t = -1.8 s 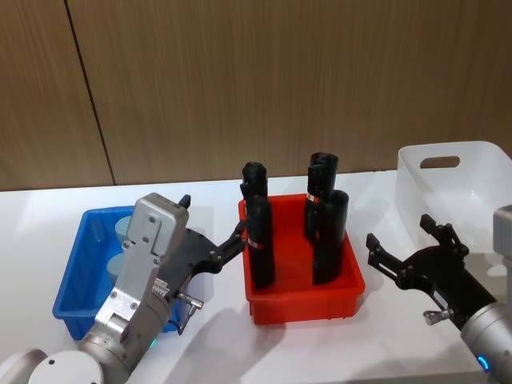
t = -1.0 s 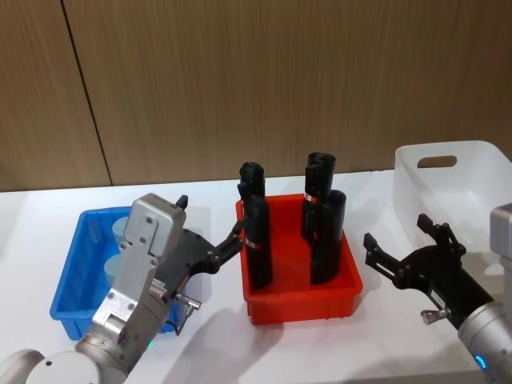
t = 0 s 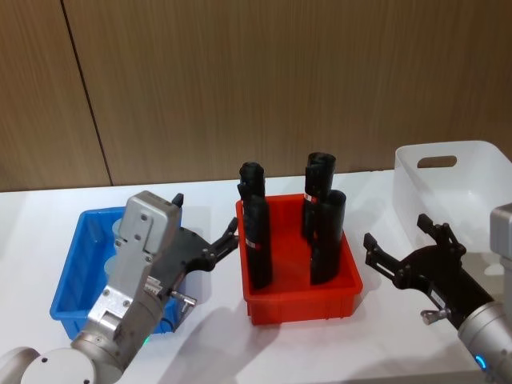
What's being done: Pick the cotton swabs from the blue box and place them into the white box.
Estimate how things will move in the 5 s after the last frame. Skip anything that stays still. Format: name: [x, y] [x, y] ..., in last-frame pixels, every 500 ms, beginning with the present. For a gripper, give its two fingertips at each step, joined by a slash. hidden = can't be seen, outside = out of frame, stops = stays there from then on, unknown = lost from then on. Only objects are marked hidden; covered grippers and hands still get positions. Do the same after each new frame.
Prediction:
cotton swab jar with blue lid: [125, 279] [125, 279] [125, 279] [125, 279] [125, 279] [125, 279] [127, 279] [129, 278] [129, 270] [138, 231] [185, 212]
left gripper: [179, 197]/[235, 222] [144, 207]/[200, 223] [109, 216]/[165, 225] [88, 225]/[142, 230] [86, 234]/[138, 238] [93, 244]/[142, 250] [103, 250]/[149, 257] [114, 256]/[157, 262] [108, 250]/[150, 254] [126, 203]/[162, 214] [173, 183]/[210, 195]

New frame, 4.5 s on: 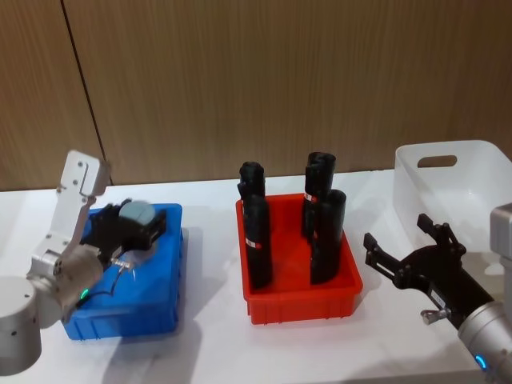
cotton swab jar with blue lid: [138, 231] [185, 212] [233, 192] [278, 175] [301, 171] [305, 170] stops
left gripper: [126, 203]/[162, 214] [173, 183]/[210, 195] [220, 163]/[258, 176] [265, 145]/[303, 160] [288, 140]/[326, 157] [293, 138]/[332, 155] stops
right gripper: [369, 238]/[423, 219] [369, 238]/[423, 219] [369, 238]/[423, 219] [369, 238]/[423, 219] [371, 238]/[426, 219] [353, 240]/[404, 215] [336, 236]/[385, 205] [321, 226]/[368, 194] [306, 214]/[351, 187] [295, 205]/[338, 181] [289, 200]/[331, 176]

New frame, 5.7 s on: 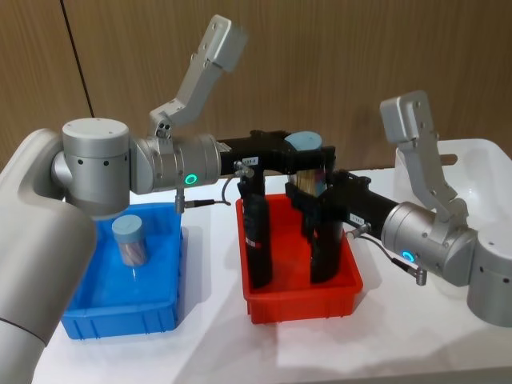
cotton swab jar with blue lid: [306, 167] [310, 160] [311, 159] [338, 164] [379, 165] [431, 166] [465, 174] [470, 179] [467, 228] [470, 230] [473, 230]
right gripper: [289, 189]/[322, 174] [294, 182]/[324, 167] [295, 181]/[326, 166] [322, 184]/[353, 171] [363, 184]/[395, 172] [413, 183]/[445, 173] [448, 189]/[478, 181] [454, 194]/[485, 187] [450, 199]/[495, 194] [450, 195]/[498, 190] [460, 176]/[510, 170]

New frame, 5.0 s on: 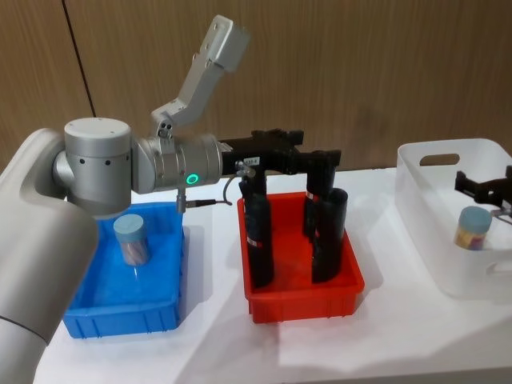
left gripper: [301, 137]/[338, 157] [297, 140]/[335, 160] [273, 153]/[313, 175] [244, 169]/[288, 194] [217, 183]/[266, 212] [196, 194]/[249, 227] [187, 198]/[243, 225] stops
right gripper: [460, 176]/[510, 170] [462, 170]/[509, 164] [440, 184]/[492, 175] [408, 207]/[462, 193] [379, 230]/[433, 212] [369, 238]/[424, 219] [371, 238]/[426, 219] [370, 238]/[425, 219] [366, 238]/[418, 218] [358, 227]/[404, 207] [343, 212]/[386, 194]

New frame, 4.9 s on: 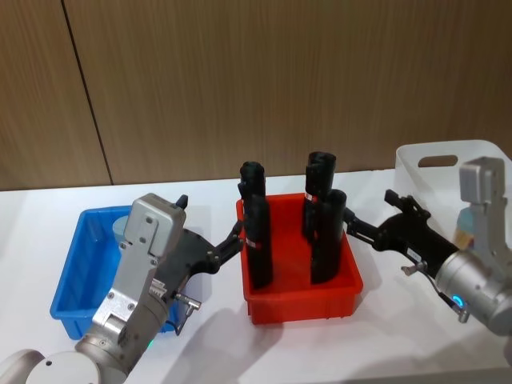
black garbage bag roll: [328, 237] [328, 237] [328, 237] [328, 237] [327, 235] [327, 233] [326, 231] [346, 203] [372, 168] [421, 140] [478, 139]
right gripper: [346, 214]/[390, 196] [330, 206]/[371, 188] [323, 206]/[363, 188] [316, 207]/[355, 188] [313, 207]/[349, 189] [312, 207]/[344, 191] [312, 207]/[340, 193] [335, 178]/[362, 164] [363, 141]/[391, 128] [412, 113]/[441, 101] [469, 114]/[498, 104]

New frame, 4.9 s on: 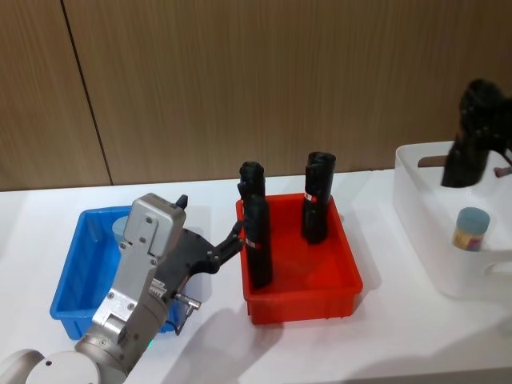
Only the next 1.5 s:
black garbage bag roll: [473, 134] [499, 157] [495, 198] [469, 237]
right gripper: [464, 110]/[494, 99] [491, 131]/[510, 122] [494, 139]/[510, 136] [491, 146]/[510, 143]

